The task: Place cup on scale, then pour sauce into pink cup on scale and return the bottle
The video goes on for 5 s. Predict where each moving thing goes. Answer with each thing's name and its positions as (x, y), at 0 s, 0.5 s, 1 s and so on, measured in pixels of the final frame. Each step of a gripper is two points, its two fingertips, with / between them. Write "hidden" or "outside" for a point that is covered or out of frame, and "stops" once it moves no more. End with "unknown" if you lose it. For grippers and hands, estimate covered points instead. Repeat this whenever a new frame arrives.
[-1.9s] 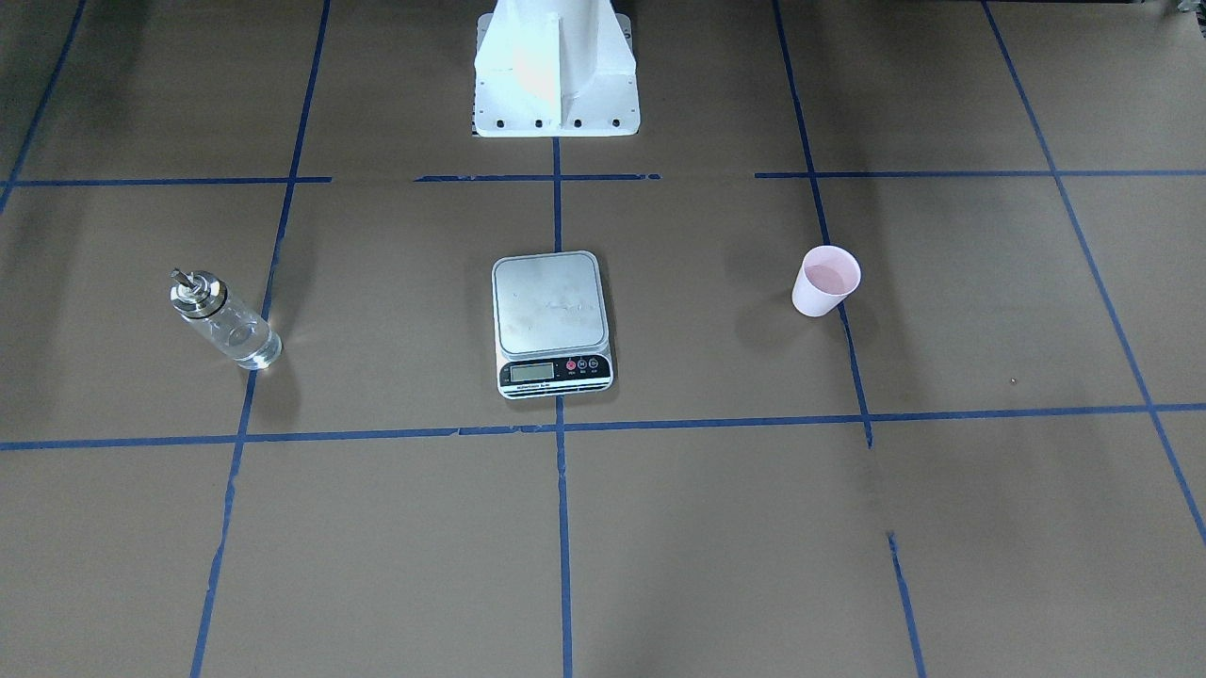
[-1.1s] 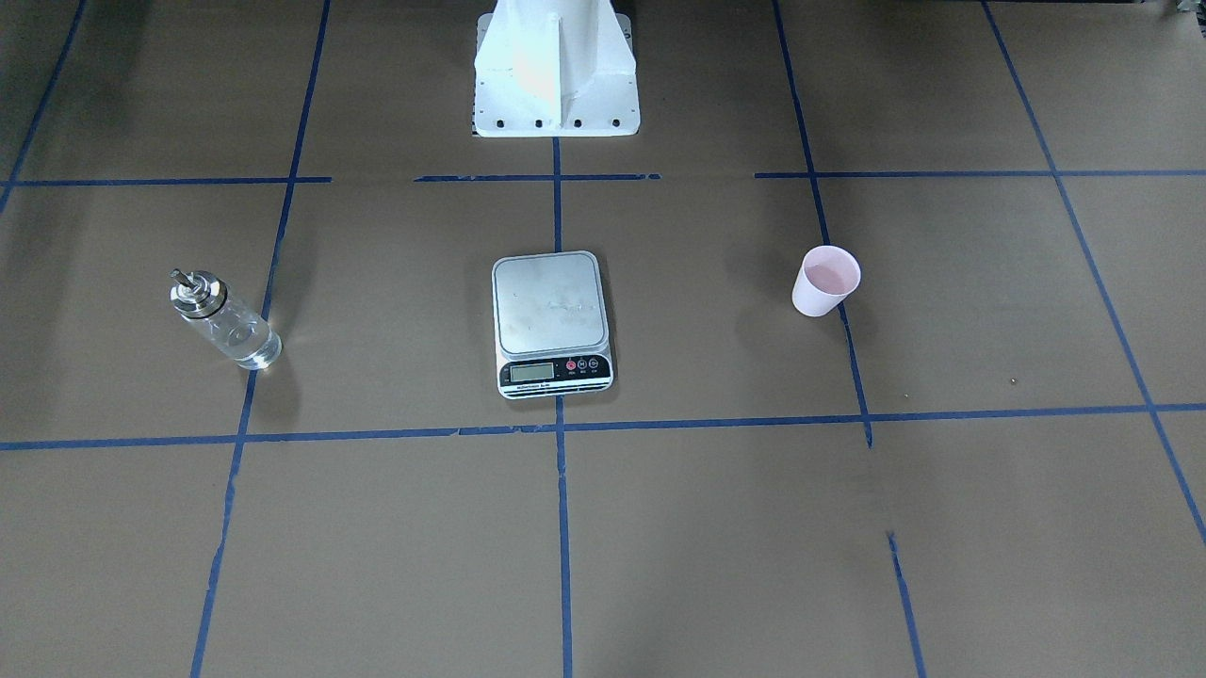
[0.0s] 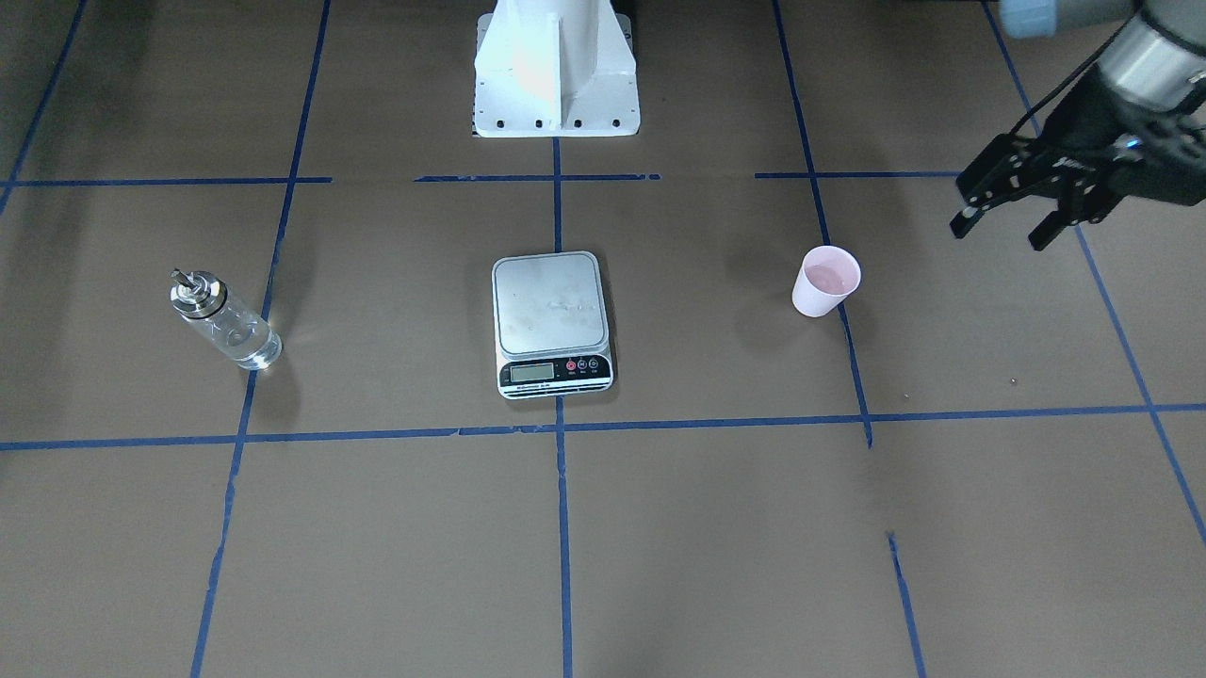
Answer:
pink cup: (823, 281) (823, 281) (823, 281) (823, 281) (823, 281) (823, 280) (822, 279) (755, 274) (681, 269) (606, 264) (581, 270)
robot's left gripper: (1022, 253)/(952, 240) (924, 279)/(862, 284) (902, 283)/(841, 289) (884, 281)/(824, 286) (875, 283)/(822, 288) (856, 288)/(827, 291) (838, 288)/(829, 289) (822, 261)/(820, 261) (751, 235)/(749, 236) (629, 259)/(627, 260) (574, 290)/(572, 290)

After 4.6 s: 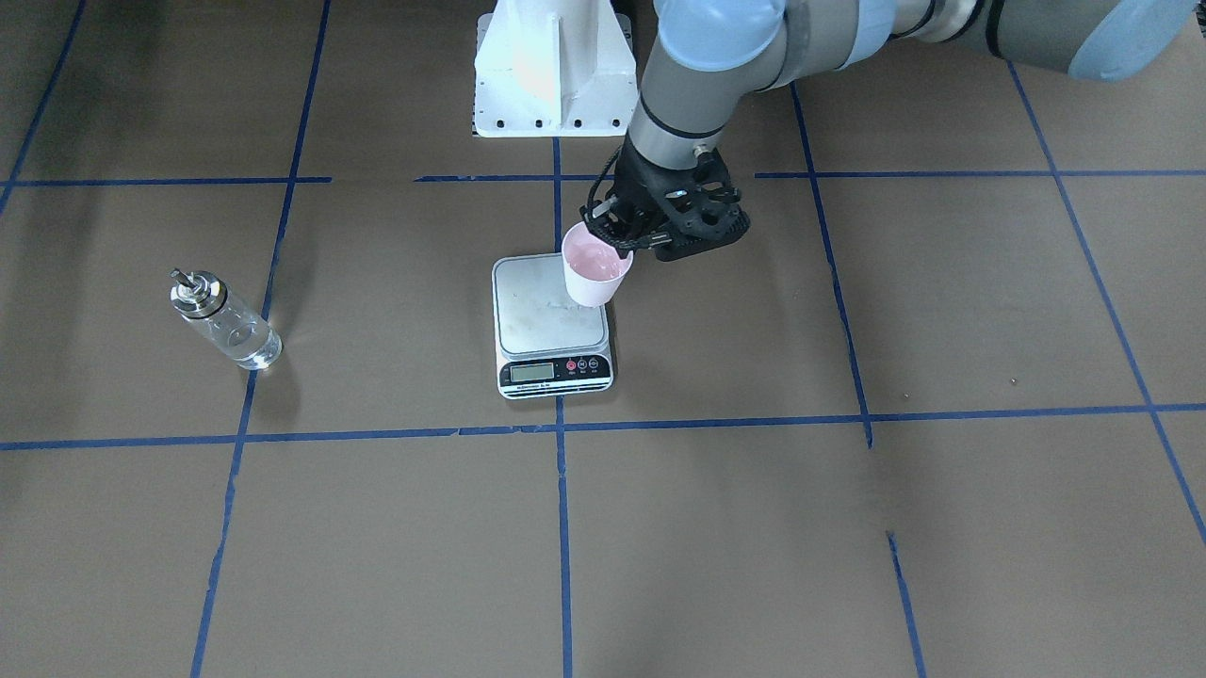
pink cup: (596, 264) (579, 271) (562, 278) (545, 286) stops
robot's left gripper: (615, 263)/(612, 263) (571, 291)/(569, 291) (563, 289)/(562, 289) (566, 283)/(548, 287) (601, 259)/(535, 271) (645, 234)/(576, 244) (782, 221)/(707, 225) (1015, 235)/(924, 234) outside/(1171, 232) outside outside
robot's right gripper: outside outside outside outside outside outside (136, 170)/(42, 175) (213, 187)/(131, 191) (232, 232)/(156, 236) (234, 268)/(162, 274) (247, 285)/(175, 291)

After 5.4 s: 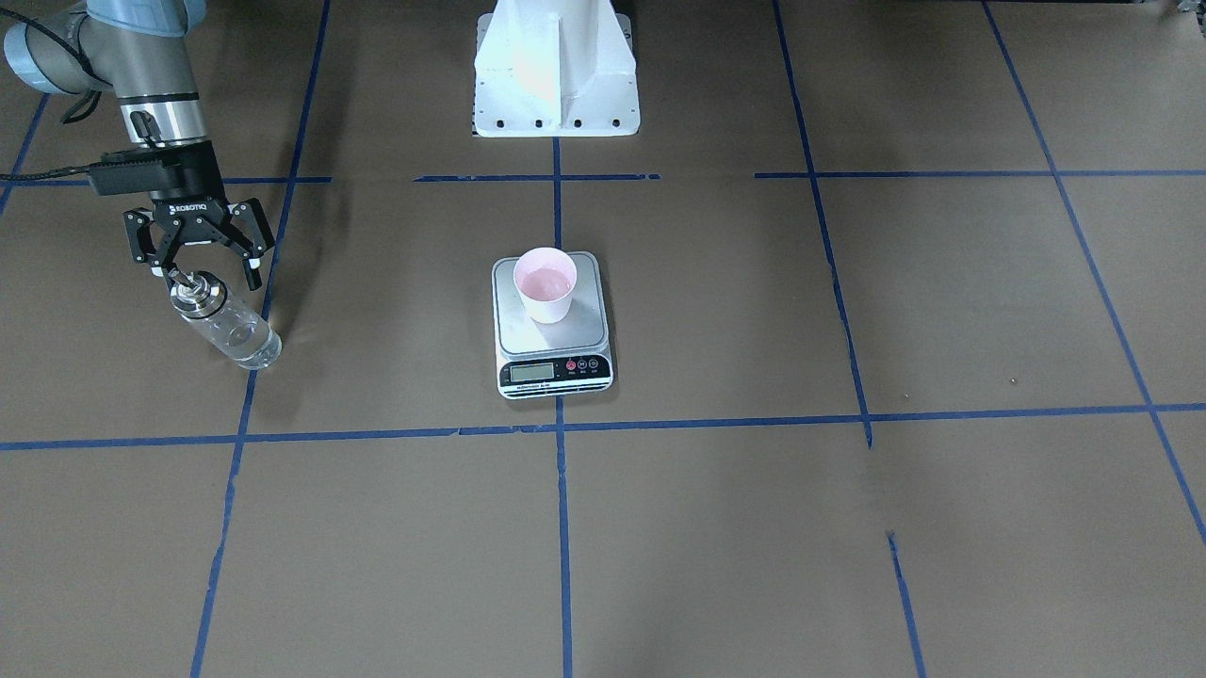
clear glass bottle with metal spout: (226, 322) (226, 322) (226, 322) (223, 321) (228, 304) (254, 282) (323, 267) (370, 259) (379, 260) (387, 262) (401, 268)
robot's right gripper: (254, 289)/(182, 295) (261, 308)/(188, 311) (268, 321)/(195, 323) (267, 328)/(197, 330) (262, 326)/(210, 329) (281, 295)/(222, 300) (343, 289)/(281, 290) (405, 274)/(354, 271) (400, 277)/(357, 269) (394, 282)/(359, 271) (416, 280)/(388, 269)

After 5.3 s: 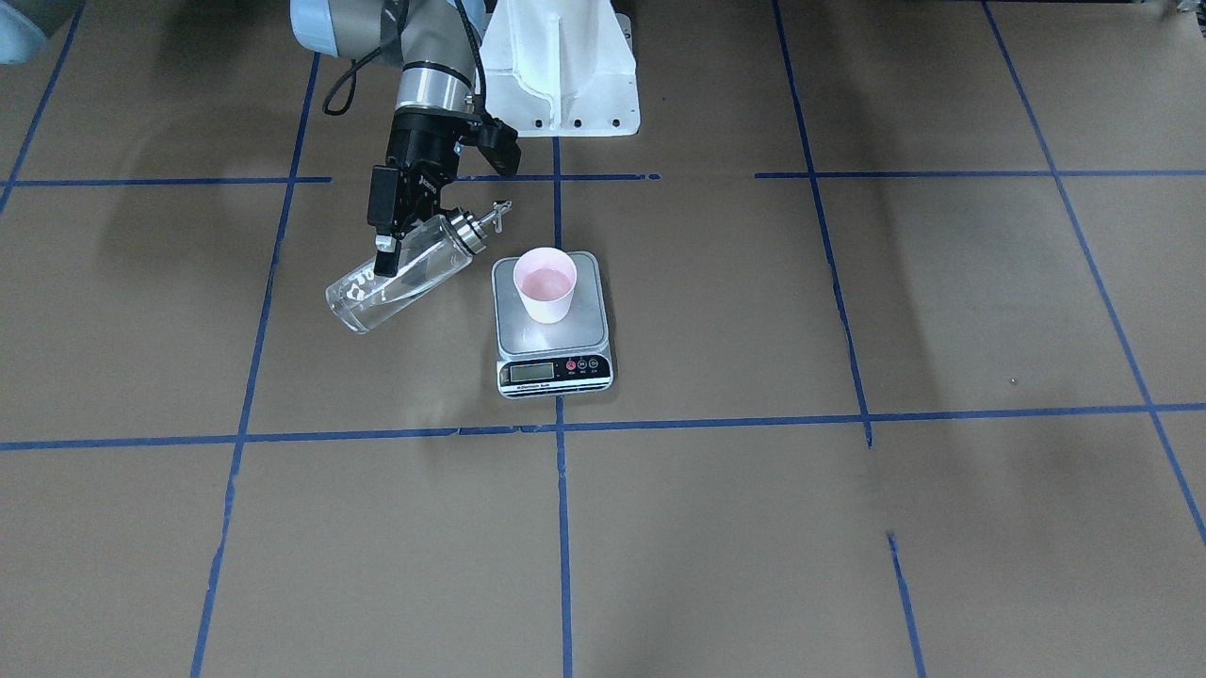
clear glass bottle with metal spout: (409, 271) (405, 284) (401, 295) (397, 292) (392, 288) (391, 285) (392, 282) (395, 279) (408, 277) (422, 275) (395, 281)
robot's right gripper: (412, 289)/(386, 278) (405, 309)/(386, 296) (394, 316)/(388, 298) (386, 312)/(390, 291) (380, 309)/(390, 288) (373, 302)/(392, 279) (374, 298)/(395, 274) (383, 301)/(394, 278) (402, 308)/(396, 288) (423, 303)/(400, 286) (448, 267)/(401, 257)

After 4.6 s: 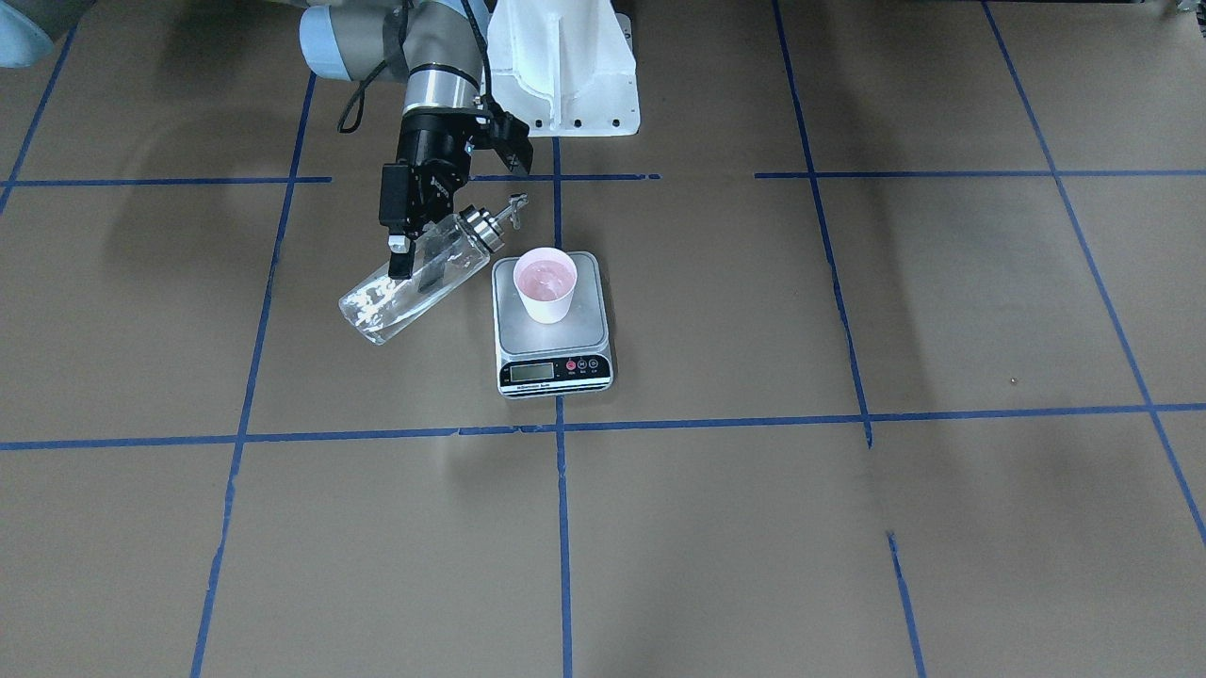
clear glass bottle with metal spout: (424, 275) (390, 282) (356, 289) (311, 300) (255, 316) (217, 330) (229, 331) stops
robot's right gripper: (427, 299)/(401, 283) (450, 265)/(400, 256) (419, 289)/(354, 287) (338, 336)/(268, 333) (264, 349)/(202, 342) (255, 346)/(198, 342) (269, 347)/(216, 342) (267, 352)/(216, 346) stops

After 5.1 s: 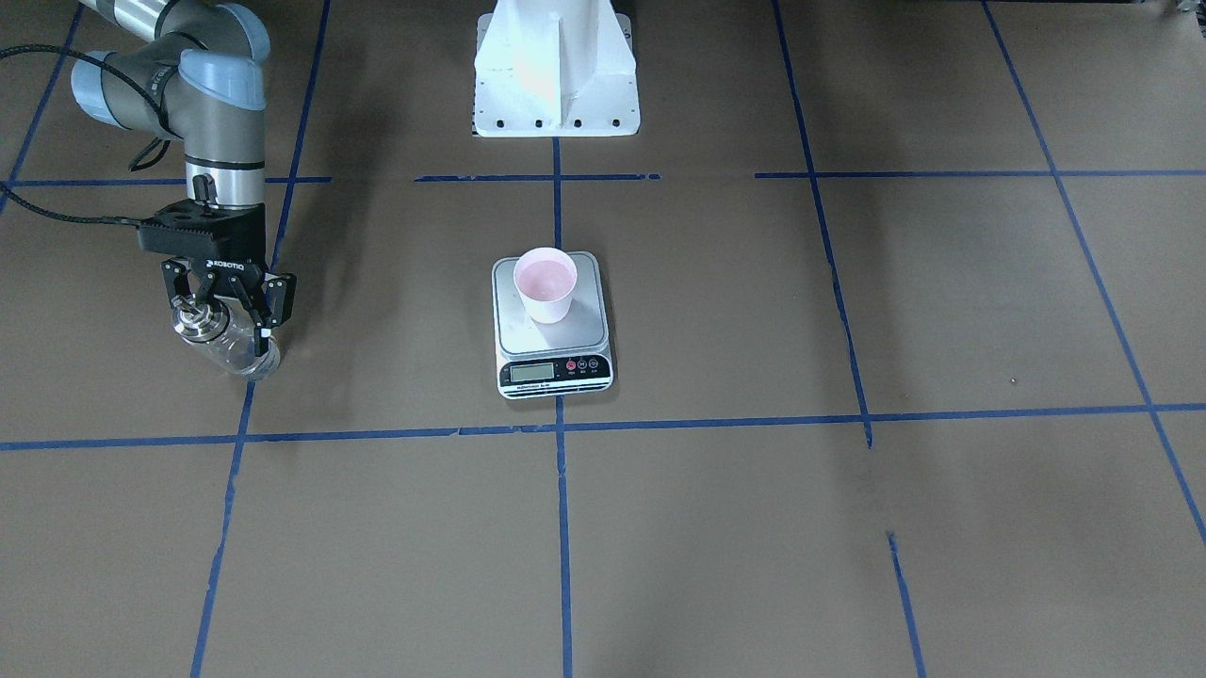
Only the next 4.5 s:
robot's right gripper: (259, 353)/(209, 345) (257, 352)/(205, 344) (271, 344)/(200, 333) (267, 311)/(198, 301) (266, 261)/(195, 250) (274, 199)/(201, 190) (275, 149)/(196, 139) (162, 120)/(61, 117) outside outside

